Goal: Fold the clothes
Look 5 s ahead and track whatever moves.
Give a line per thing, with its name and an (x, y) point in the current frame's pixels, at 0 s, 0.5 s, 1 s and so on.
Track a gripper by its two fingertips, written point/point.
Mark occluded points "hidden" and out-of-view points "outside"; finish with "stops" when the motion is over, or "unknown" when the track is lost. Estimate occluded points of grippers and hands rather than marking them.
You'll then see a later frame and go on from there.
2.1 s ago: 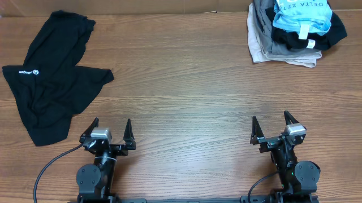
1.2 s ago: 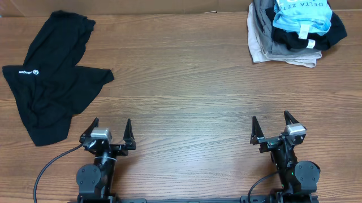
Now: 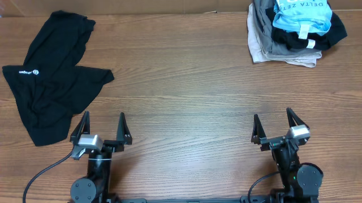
black T-shirt: (54, 80) (54, 80) (54, 80) (54, 80) (54, 80) (63, 76) (82, 67) (119, 52) (177, 32) (151, 50) (145, 54)
robot's left gripper: (88, 111)/(121, 112) (83, 101)/(117, 101) (87, 67)/(121, 67) (99, 56)/(126, 58) (99, 77)/(120, 78) (108, 77)/(111, 77) (111, 67)/(112, 67) outside outside outside outside
robot's right gripper: (256, 115)/(287, 108) (254, 112)/(287, 98) (244, 63)/(270, 51) (232, 45)/(253, 43) (235, 58)/(254, 58) (229, 63)/(245, 62) (232, 62)/(243, 62) (234, 63)/(243, 64) (228, 68)/(240, 65) (213, 75)/(226, 70) (182, 88)/(197, 83)

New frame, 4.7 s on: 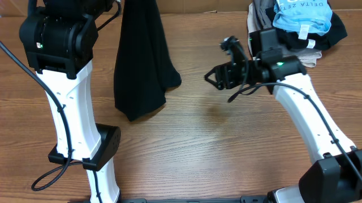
black T-shirt: (143, 56) (147, 53) (151, 50) (157, 50) (174, 48) (174, 74) (170, 98) (178, 83) (177, 86) stops
robot's left gripper: outside outside outside outside outside outside (53, 11)/(53, 11) (107, 18)/(107, 18) (115, 33)/(116, 33) (95, 16)/(121, 10) (91, 8)/outside
robot's right gripper: (204, 79)/(216, 74) (184, 89)/(199, 84) (180, 82)/(195, 77) (199, 86)/(199, 86) (263, 52)/(263, 52) (299, 65)/(299, 65) (308, 54)/(308, 54) (256, 38)/(256, 38) (239, 34)/(246, 34) (228, 30)/(250, 32) (204, 44)/(229, 45)

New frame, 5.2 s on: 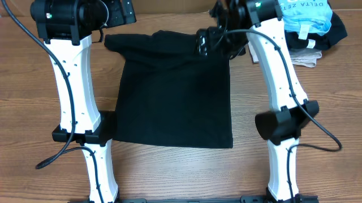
black T-shirt: (176, 87) (176, 87) (176, 87) (176, 87) (176, 87) (176, 87) (176, 87) (171, 89) (147, 96) (133, 99) (132, 99)
robot's left gripper: (99, 18)/(132, 10) (102, 17)/(136, 9) (104, 29)/(136, 22) (112, 51)/(141, 45) (118, 94)/(146, 89) (111, 114)/(138, 105) (108, 143)/(130, 130) (113, 129)/(113, 129) (52, 126)/(55, 122) (52, 117)/(70, 100) (131, 112)/(151, 109)
robot's right gripper: (197, 55)/(223, 54) (225, 98)/(257, 100) (222, 126)/(241, 128) (226, 138)/(233, 139) (220, 136)/(236, 139) (218, 135)/(237, 138) (218, 137)/(238, 139) (218, 136)/(238, 139) (212, 112)/(231, 114) (212, 89)/(232, 89) (219, 75)/(240, 74)

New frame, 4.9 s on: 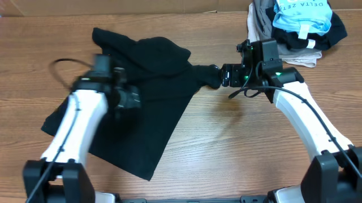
black T-shirt: (132, 99) (132, 98) (131, 98) (132, 94) (135, 81) (146, 69) (162, 53) (167, 58) (172, 45) (173, 32) (173, 33)
robot's left gripper: (120, 107)/(140, 103) (140, 149)/(162, 147) (152, 158)/(155, 159) (152, 139)/(152, 139) (148, 101)/(148, 101) (116, 60)/(116, 60) (72, 18)/(72, 18) (58, 22)/(58, 22) outside outside (77, 28)/(77, 28)
robot's right gripper: (220, 74)/(240, 74) (220, 73)/(241, 73) (220, 74)/(241, 73) (214, 72)/(233, 72) (210, 77)/(218, 77) (230, 65)/(230, 65) (269, 30)/(270, 30) (287, 24)/(287, 24) outside outside (267, 2)/(267, 2)

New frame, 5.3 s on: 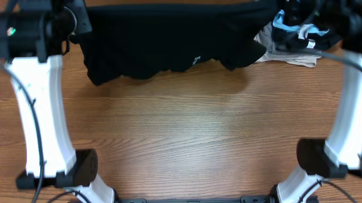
black T-shirt: (173, 38) (177, 25) (181, 12) (183, 10) (181, 47) (184, 56) (184, 80) (181, 86) (180, 85) (180, 86) (177, 92)
robot's left gripper: (70, 17)/(70, 16) (49, 17)/(49, 17) outside outside (110, 60)/(110, 60) (111, 82)/(111, 82) (127, 134)/(128, 134) (135, 139)/(135, 139) (128, 130)/(128, 130) (122, 147)/(122, 147) (124, 152)/(124, 152)
robot's right gripper: (285, 2)/(285, 2) (312, 12)/(312, 12) outside outside (261, 39)/(261, 39) (261, 73)/(261, 73) (257, 122)/(257, 122) (251, 107)/(251, 108) (244, 89)/(244, 89) (257, 101)/(257, 101) (255, 94)/(255, 94)

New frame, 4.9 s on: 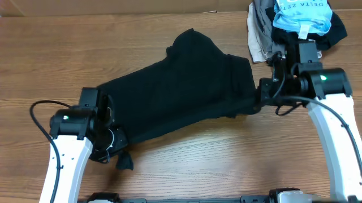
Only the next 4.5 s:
black T-shirt: (178, 92) (176, 93) (176, 93) (176, 93) (176, 93) (176, 93) (166, 89) (161, 92) (155, 95) (153, 96)
robot's left gripper: (122, 149)/(122, 149) (123, 145)/(123, 145) (121, 141)/(125, 138) (107, 137)/(128, 126) (127, 136)/(133, 133) (133, 140)/(136, 139) (106, 127)/(108, 126) (73, 130)/(95, 117) (78, 106)/(100, 98) (76, 135)/(98, 126)
robot's right gripper: (258, 96)/(258, 96) (242, 84)/(242, 84) (234, 74)/(236, 74) (225, 72)/(248, 70) (226, 67)/(251, 64) (227, 67)/(252, 64) (227, 68)/(252, 65) (228, 70)/(252, 67) (227, 71)/(252, 69) (225, 72)/(249, 70)

